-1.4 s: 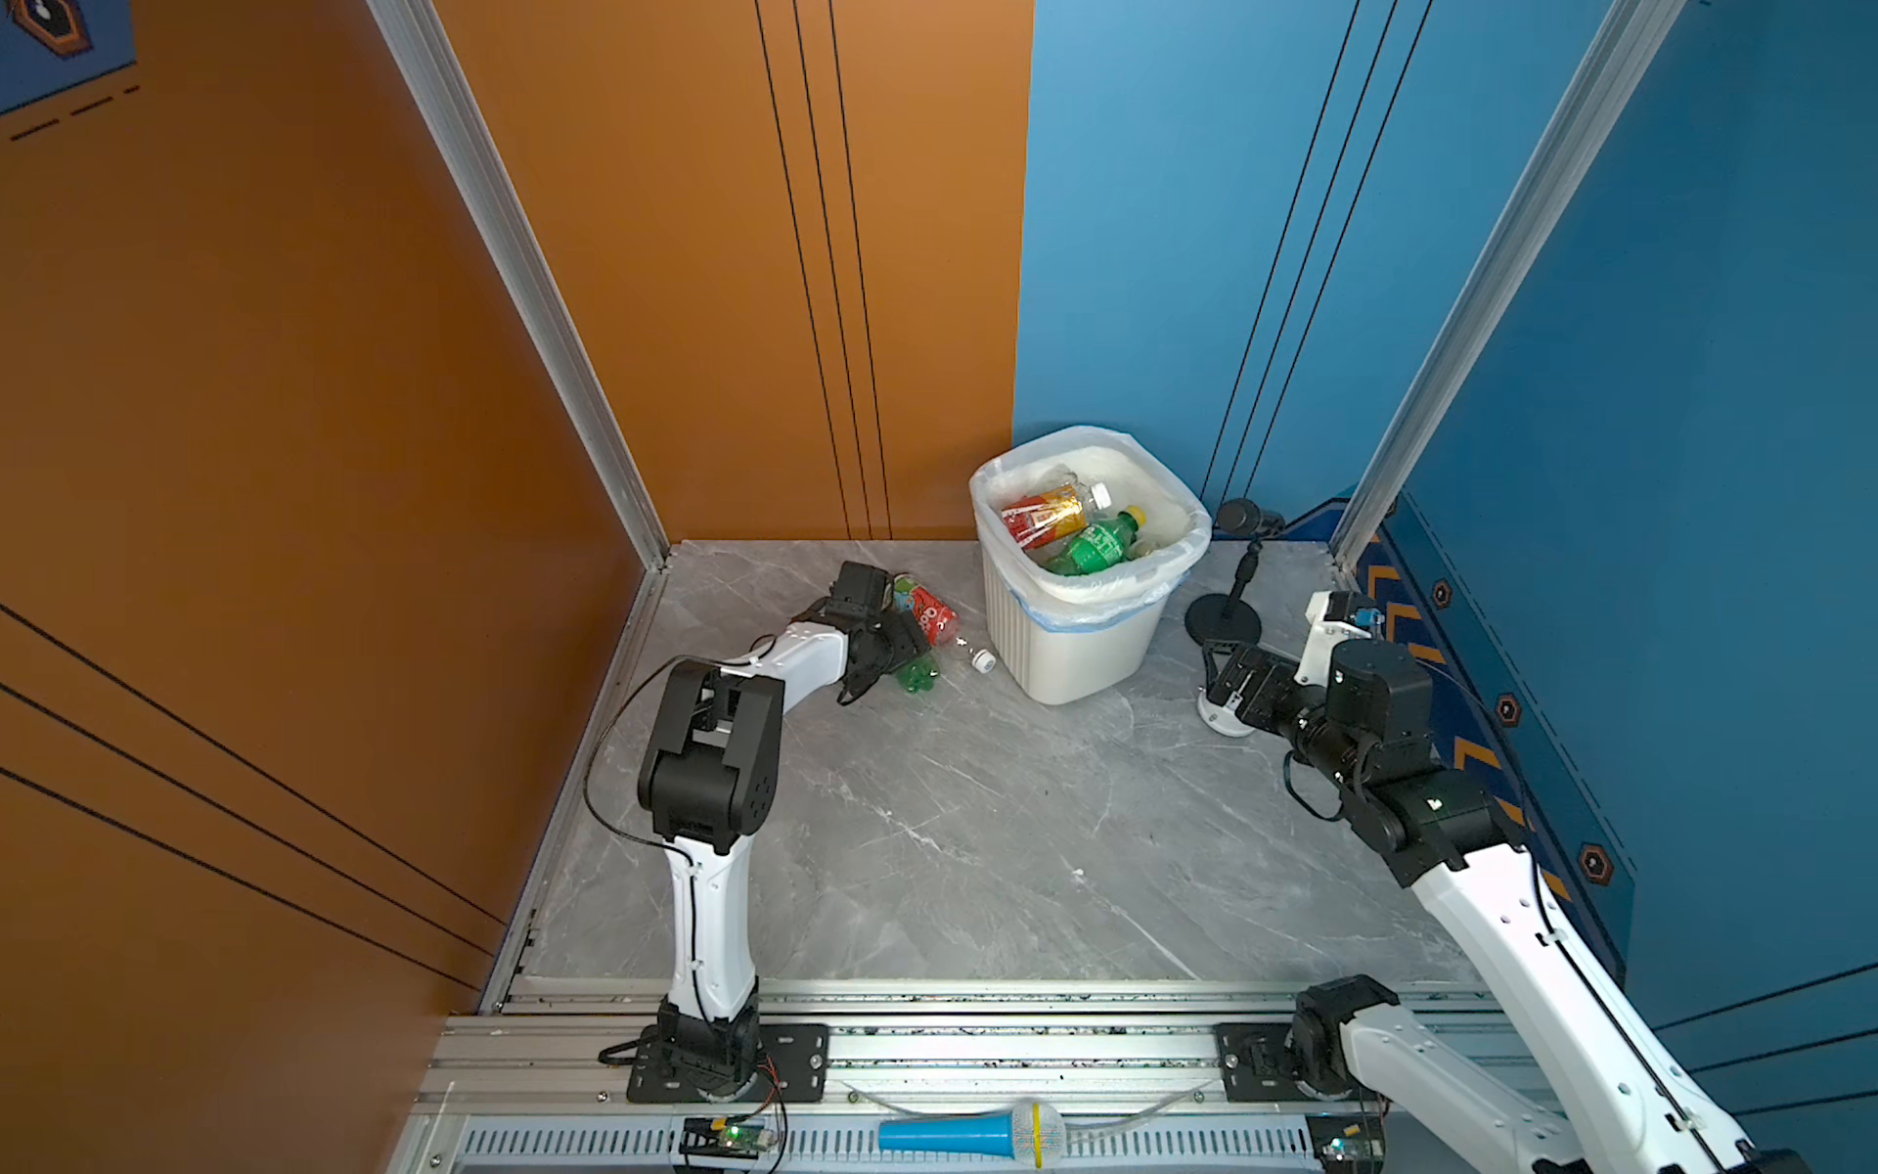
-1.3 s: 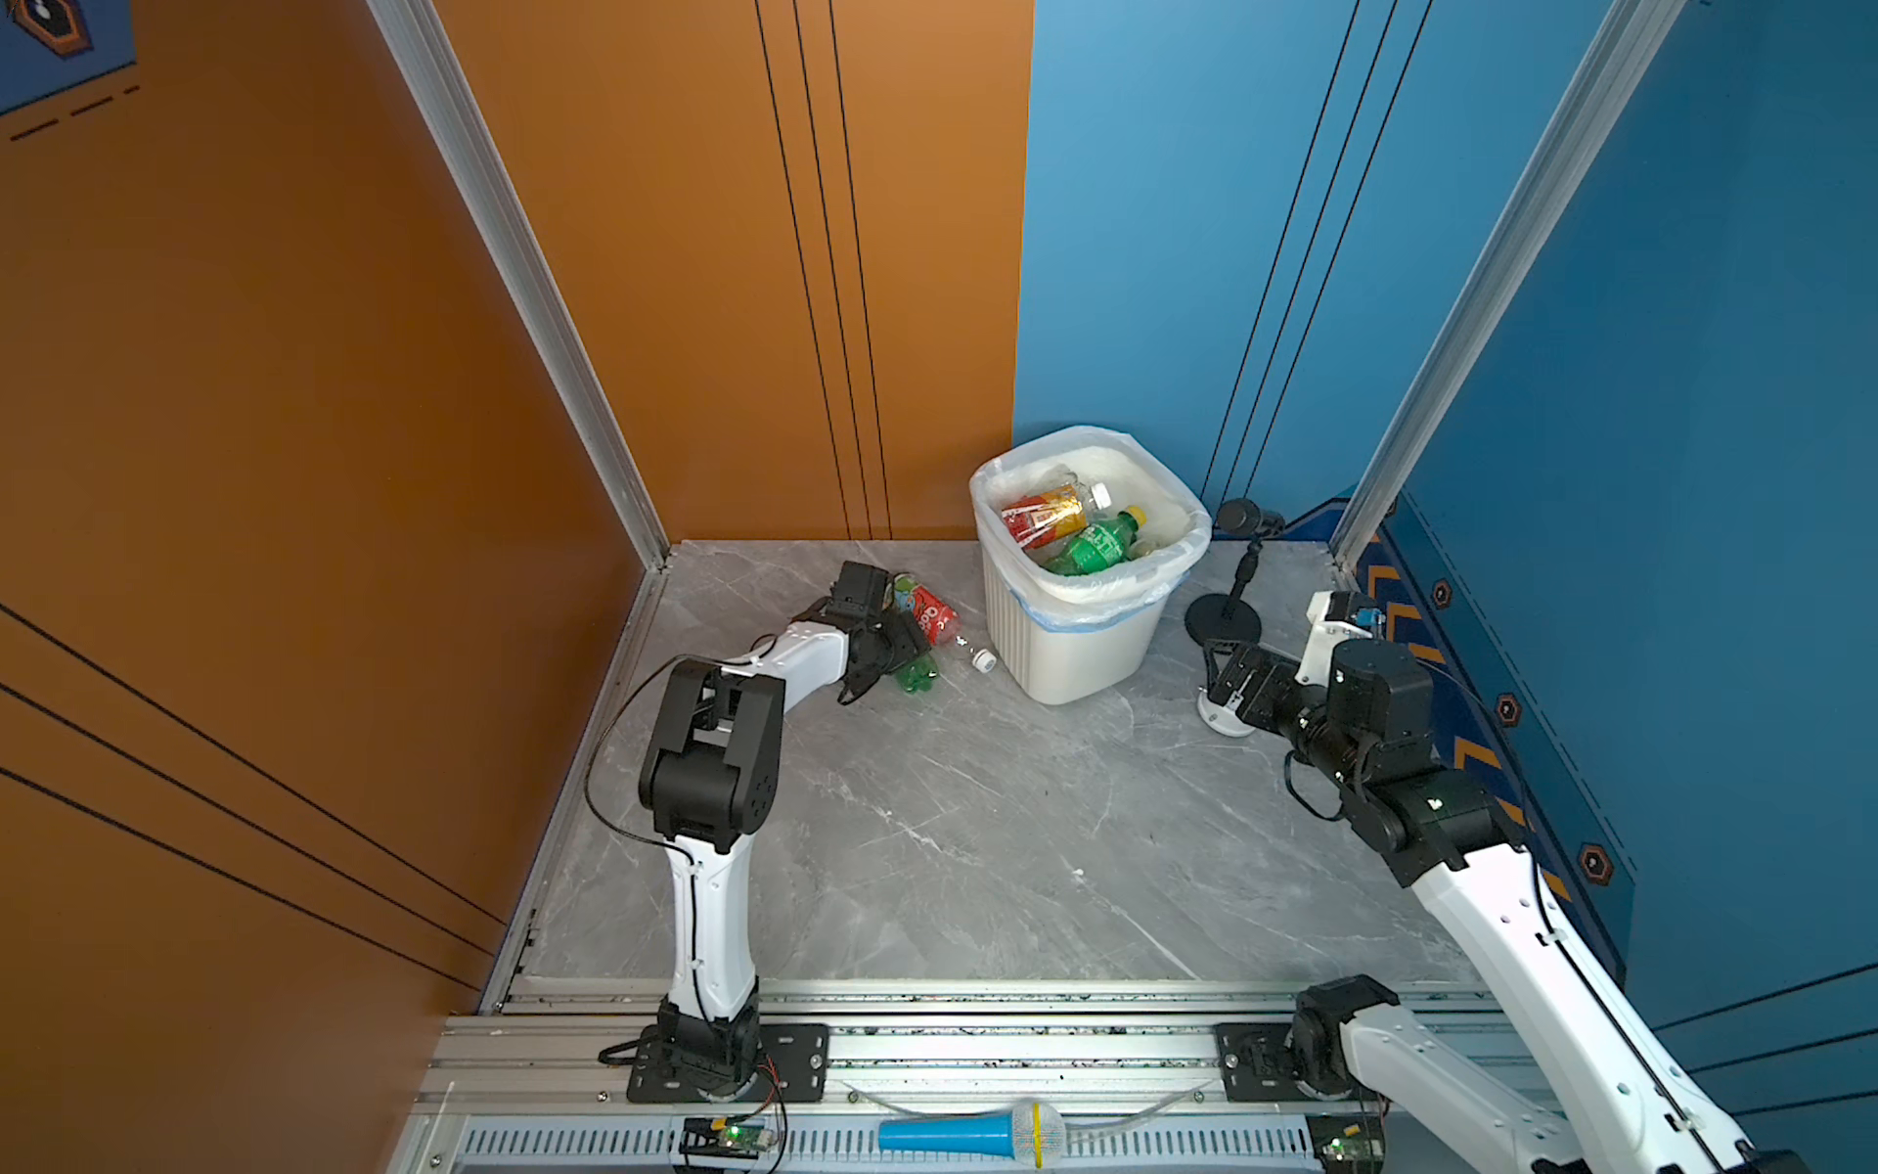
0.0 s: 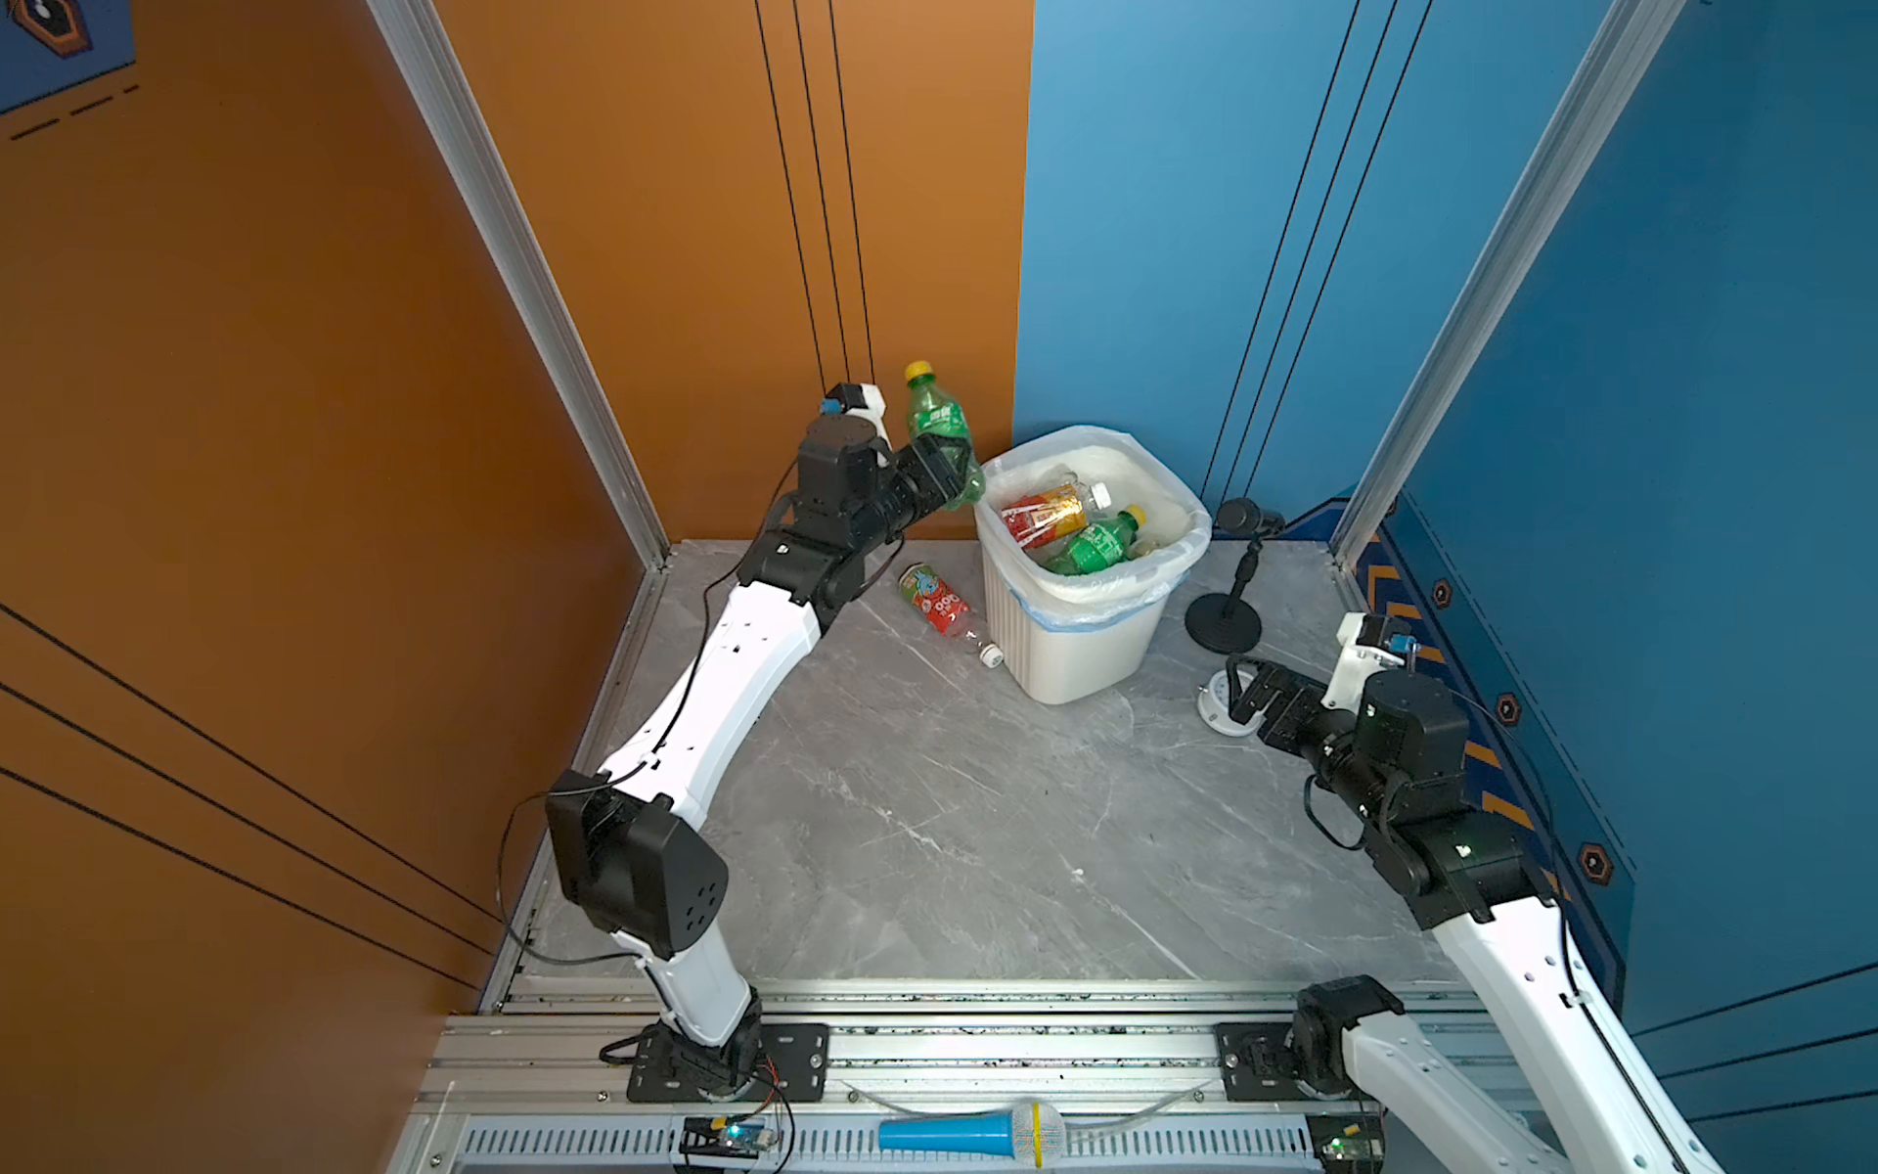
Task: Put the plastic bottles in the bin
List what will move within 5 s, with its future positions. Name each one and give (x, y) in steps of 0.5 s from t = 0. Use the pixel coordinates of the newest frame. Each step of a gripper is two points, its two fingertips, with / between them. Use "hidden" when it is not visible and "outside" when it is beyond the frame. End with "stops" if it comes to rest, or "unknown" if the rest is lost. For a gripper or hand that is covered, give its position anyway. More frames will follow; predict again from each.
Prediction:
green plastic bottle with yellow cap: (942, 434) (1083, 396) (1115, 423) (1117, 469) (1114, 484) stops
clear plastic bottle with red label: (945, 613) (945, 613) (945, 613) (945, 613) (945, 613) (945, 613) (945, 613) (945, 613) (942, 614) (928, 592) (926, 521)
robot's left gripper: (938, 468)/(969, 446) (1081, 422)/(1109, 399) (1106, 448)/(1143, 415) (1093, 442)/(1143, 402) (947, 470)/(1014, 442) (879, 598)/(938, 571) (907, 608)/(959, 581) (920, 616)/(968, 589) (927, 631)/(967, 606) (929, 628)/(954, 609) (908, 535)/(927, 511)
robot's right gripper: (1231, 660)/(1301, 688) (1238, 681)/(1305, 711) (1237, 686)/(1303, 716) (1239, 685)/(1305, 716) (1236, 688)/(1303, 720) (1233, 689)/(1300, 721) (1233, 690)/(1300, 722) (1232, 689)/(1299, 721) (1230, 690)/(1297, 722) (1227, 690)/(1294, 722) (1199, 685)/(1262, 708)

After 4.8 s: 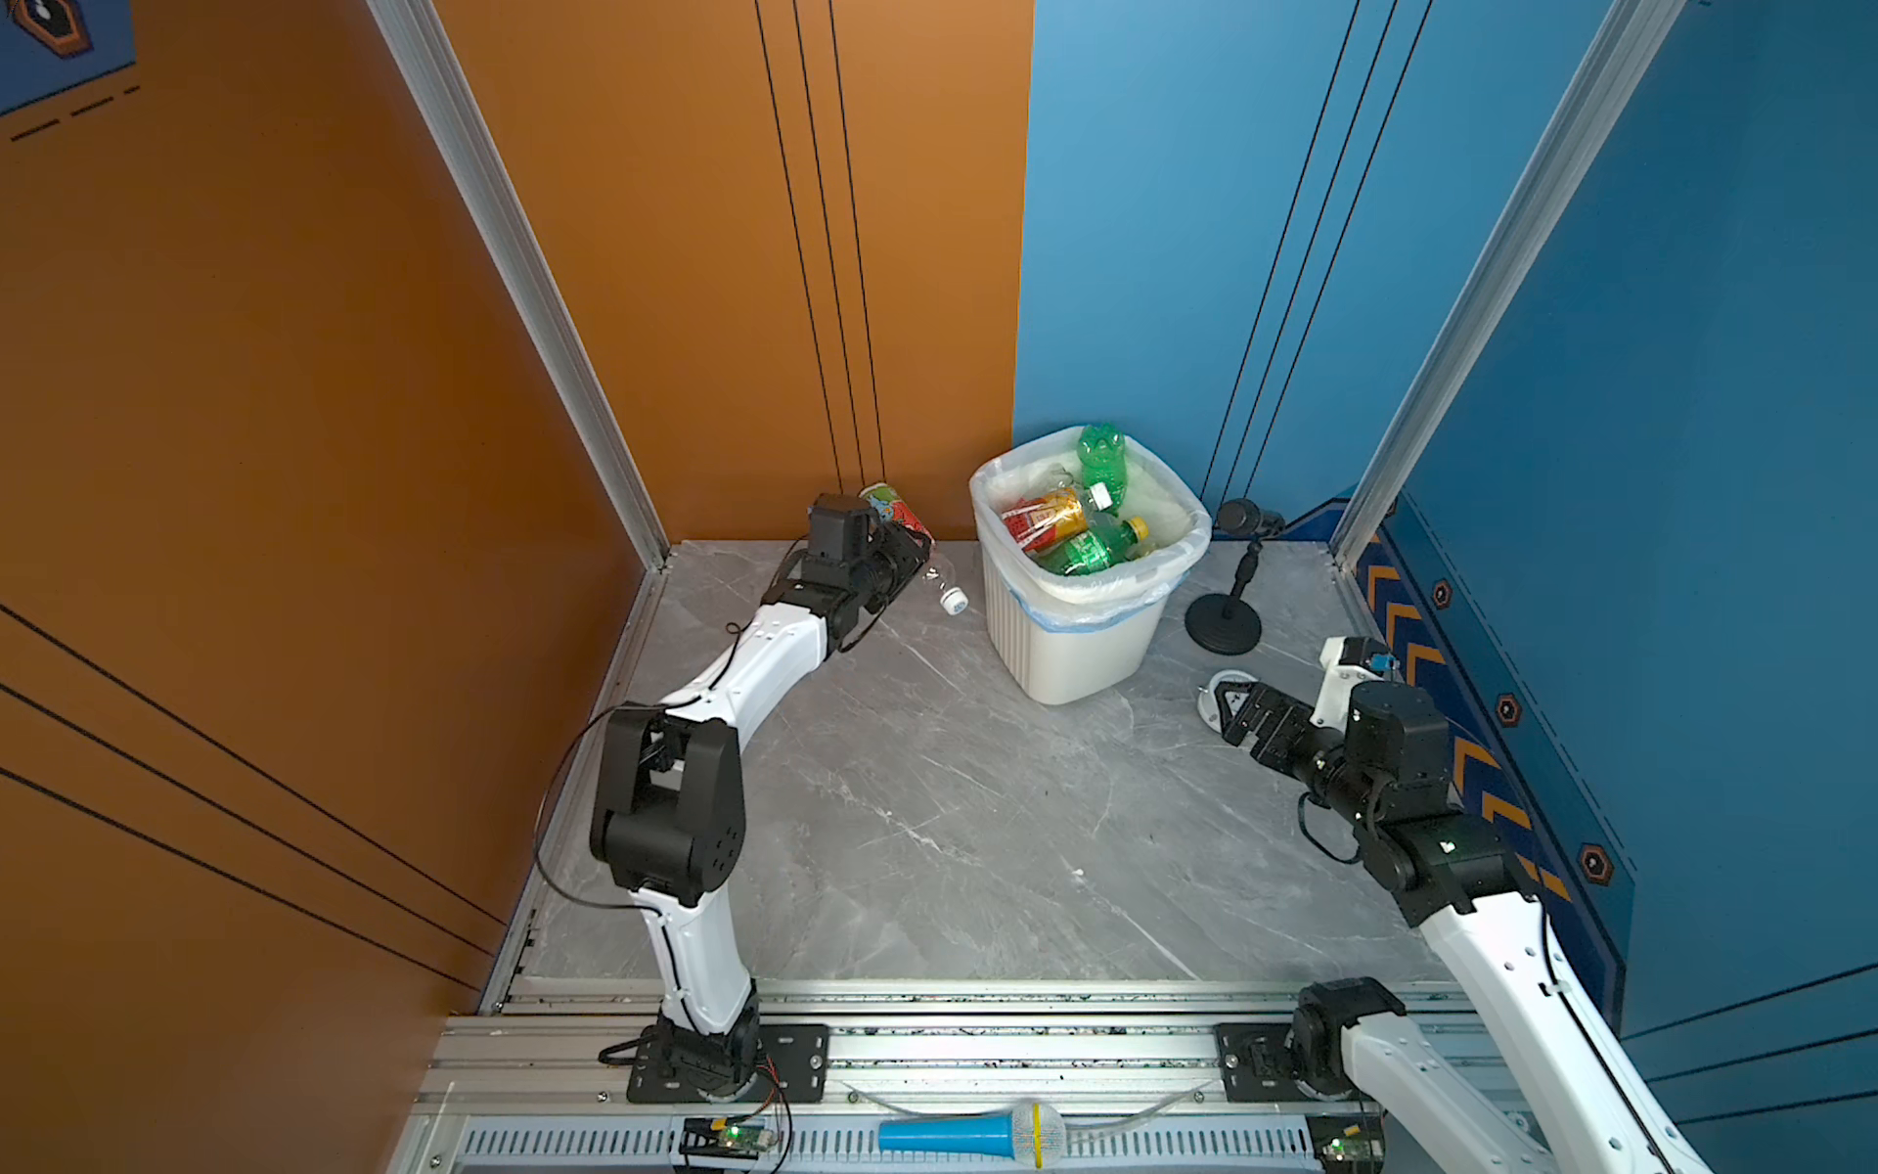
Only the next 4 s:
clear plastic bottle with red label: (913, 543) (954, 478) (1055, 442) (1113, 431) (1139, 463) (1147, 478) stops
robot's left gripper: (911, 562)/(930, 539) (946, 503)/(969, 483) (1055, 461)/(1080, 441) (1120, 441)/(1144, 416) (1091, 475)/(1139, 428) (1021, 427)/(1082, 397) (760, 678)/(845, 678) (728, 733)/(799, 729) (731, 710)/(801, 705)
robot's right gripper: (1219, 688)/(1284, 718) (1175, 683)/(1238, 695) (1189, 682)/(1254, 690) (1199, 685)/(1267, 695) (1207, 682)/(1276, 693) (1212, 680)/(1282, 695) (1255, 725)/(1340, 745) (1236, 722)/(1315, 735) (1222, 703)/(1298, 712)

